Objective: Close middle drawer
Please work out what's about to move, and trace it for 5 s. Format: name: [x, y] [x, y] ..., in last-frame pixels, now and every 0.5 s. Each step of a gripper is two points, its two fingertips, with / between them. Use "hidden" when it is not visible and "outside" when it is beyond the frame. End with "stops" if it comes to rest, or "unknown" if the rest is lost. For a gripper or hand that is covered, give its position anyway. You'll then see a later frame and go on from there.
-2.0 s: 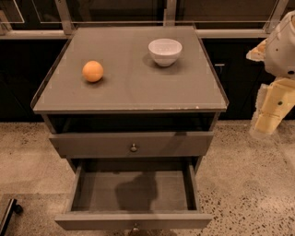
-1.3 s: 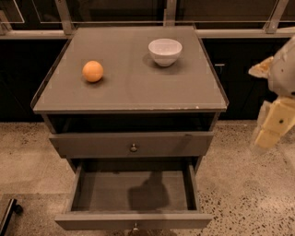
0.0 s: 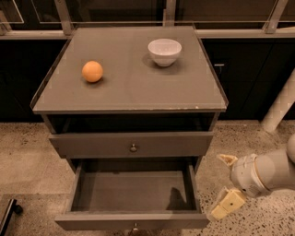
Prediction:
grey drawer with metal knob: [134, 195] [134, 195] [134, 195] [134, 195] [134, 195] [134, 195] [134, 195] [134, 195] [134, 195] [135, 192] [135, 187]
robot gripper: [218, 156]/[211, 218] [212, 165]/[207, 203] [207, 179]/[206, 186] [203, 192]/[202, 196] [193, 206]/[193, 210] [187, 214]/[187, 218] [184, 222]/[184, 224] [182, 225]/[183, 227] [178, 222]/[178, 225] [175, 219]/[174, 223] [173, 213]/[171, 217]

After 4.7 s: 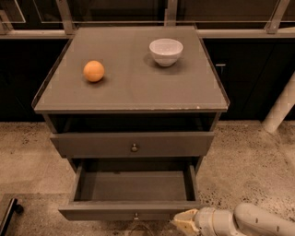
grey drawer with metal knob: [135, 190] [135, 185] [135, 180] [136, 176] [136, 176] [136, 175] [136, 171] stops
robot gripper: [174, 218]/[172, 222] [172, 211]/[171, 214] [172, 201]/[172, 203] [174, 192]/[174, 195] [174, 191]/[174, 194] [173, 187]/[173, 189] [174, 177]/[174, 179] [174, 173]/[174, 176] [175, 174]/[175, 177] [184, 184]/[184, 187] [185, 187]/[185, 190]

